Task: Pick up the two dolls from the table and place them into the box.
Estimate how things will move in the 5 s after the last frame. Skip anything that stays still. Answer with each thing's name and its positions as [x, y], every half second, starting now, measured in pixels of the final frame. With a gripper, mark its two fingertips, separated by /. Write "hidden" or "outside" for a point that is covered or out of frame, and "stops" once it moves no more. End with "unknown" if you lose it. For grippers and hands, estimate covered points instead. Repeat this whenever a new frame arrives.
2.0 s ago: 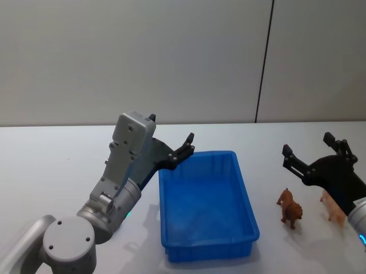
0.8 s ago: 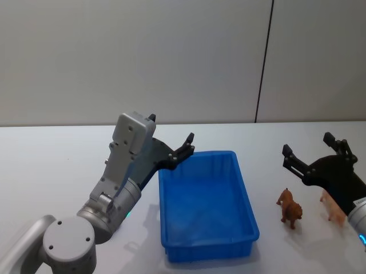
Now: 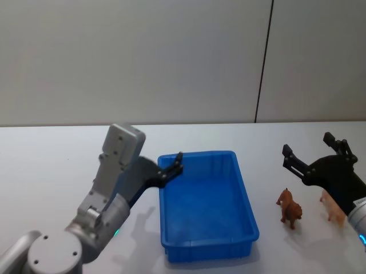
robot's left gripper: [142, 136]/[178, 153] [108, 177]/[145, 189] [83, 205]/[120, 214] [88, 212]/[123, 220] [90, 209]/[124, 216] [93, 203]/[126, 210] [93, 205]/[125, 211] [88, 212]/[121, 218] [86, 214]/[120, 220] [91, 216]/[115, 220] [97, 217]/[108, 219]

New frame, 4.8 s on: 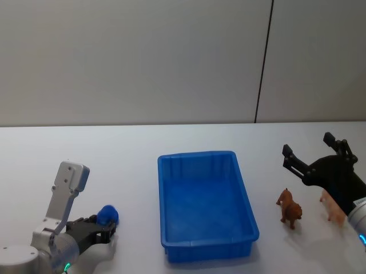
blue rubber duck: [108, 217] [108, 214] [104, 193] [105, 172] [128, 157] [158, 159] [191, 172] [206, 187] [196, 200] [187, 213] [184, 218]
robot's left gripper: [95, 217]/[111, 219] [98, 217]/[106, 218] [94, 206]/[100, 207] [98, 177]/[102, 178] [121, 160]/[125, 161] [152, 164]/[155, 166] [185, 175]/[187, 177] [208, 185]/[211, 189] [212, 182]/[225, 198] [199, 166]/[222, 190] [173, 146]/[201, 166]

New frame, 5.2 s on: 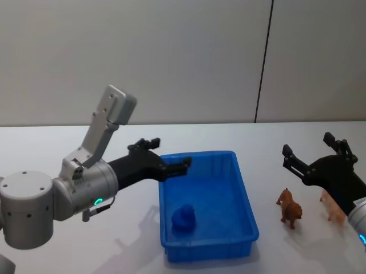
robot's left gripper: [156, 139]/[186, 157] [122, 136]/[156, 149] [81, 138]/[119, 147] [58, 142]/[99, 149] [50, 144]/[92, 150] [48, 144]/[90, 150] stops
robot's right gripper: [286, 150]/[324, 138] [286, 150]/[324, 138] [295, 152]/[334, 140] [306, 168]/[345, 157] [304, 195]/[341, 184] [302, 211]/[338, 200] [293, 213]/[327, 202] [282, 216]/[315, 204] [276, 213]/[309, 201] [268, 214]/[299, 203] [267, 214]/[292, 205]

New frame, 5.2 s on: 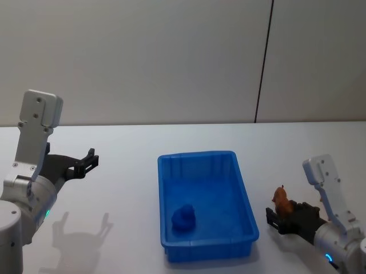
brown toy lion: [283, 205] [280, 204] [279, 181] [269, 169] [253, 164] [236, 159] [223, 177] [215, 205] [212, 223] stops
robot's right gripper: [269, 213]/[289, 205] [272, 212]/[285, 207] [271, 194]/[285, 188] [263, 159]/[278, 153] [237, 142]/[251, 135] [225, 157]/[239, 152] [216, 170]/[229, 164] [201, 172]/[225, 160] [201, 167]/[230, 152] [231, 146]/[263, 135] [275, 144]/[310, 139]

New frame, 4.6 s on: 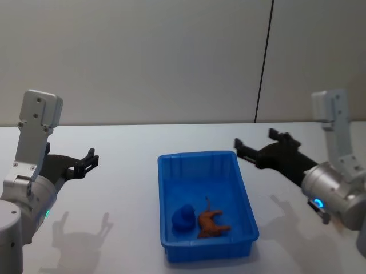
pink toy pig: [334, 205] [334, 205] [334, 205] [334, 205] [334, 205] [334, 205] [334, 205] [336, 204] [333, 195] [316, 170] [283, 152]
robot's right gripper: [237, 144]/[270, 134] [283, 148]/[319, 143] [324, 177]/[363, 179] [341, 192]/outside [336, 200]/outside [325, 203]/[361, 206] [322, 202]/[352, 204] [329, 203]/[342, 203] [325, 196]/[338, 197] [310, 170]/[322, 171] [276, 151]/[288, 150]

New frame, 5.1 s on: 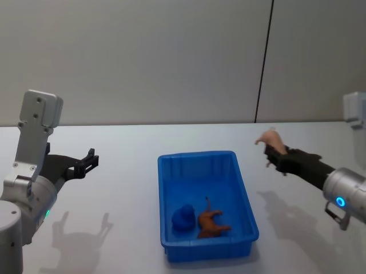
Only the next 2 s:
pink toy pig: [276, 149] [242, 167] [217, 205] [213, 215] [213, 215]
robot's right gripper: [268, 150]/[280, 149] [230, 168]/[241, 166] [212, 186]/[226, 183] [202, 194]/[229, 186] [207, 177]/[236, 168]

